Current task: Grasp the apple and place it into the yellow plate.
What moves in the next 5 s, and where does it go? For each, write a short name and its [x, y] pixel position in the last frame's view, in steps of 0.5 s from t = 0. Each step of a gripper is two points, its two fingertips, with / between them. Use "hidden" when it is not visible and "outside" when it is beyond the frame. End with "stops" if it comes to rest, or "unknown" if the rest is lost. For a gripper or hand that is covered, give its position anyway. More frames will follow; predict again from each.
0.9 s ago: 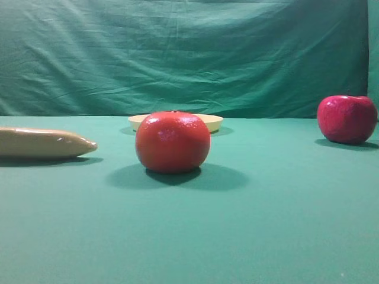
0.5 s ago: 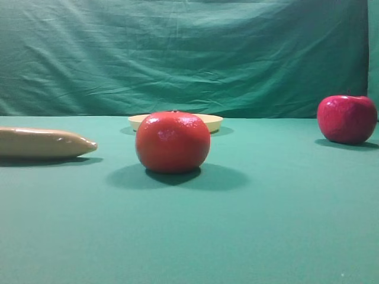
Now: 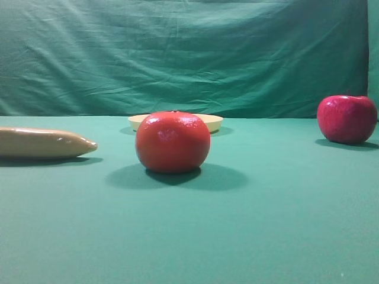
red apple: [347, 120] [347, 120] [347, 120] [347, 120] [347, 120] [347, 120] [347, 120] [328, 109] [284, 86] [240, 62] [212, 80]
black robot gripper: outside outside outside outside outside outside outside [300, 75]/[357, 74] [259, 69]/[309, 69] [219, 63]/[260, 65] [193, 78]/[236, 78]

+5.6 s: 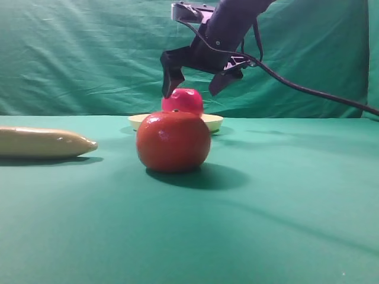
red apple: [182, 107] [190, 106] [186, 109] stops
black robot gripper: [166, 98]/[213, 94] [198, 28]/[220, 26] outside outside outside outside outside outside outside outside outside

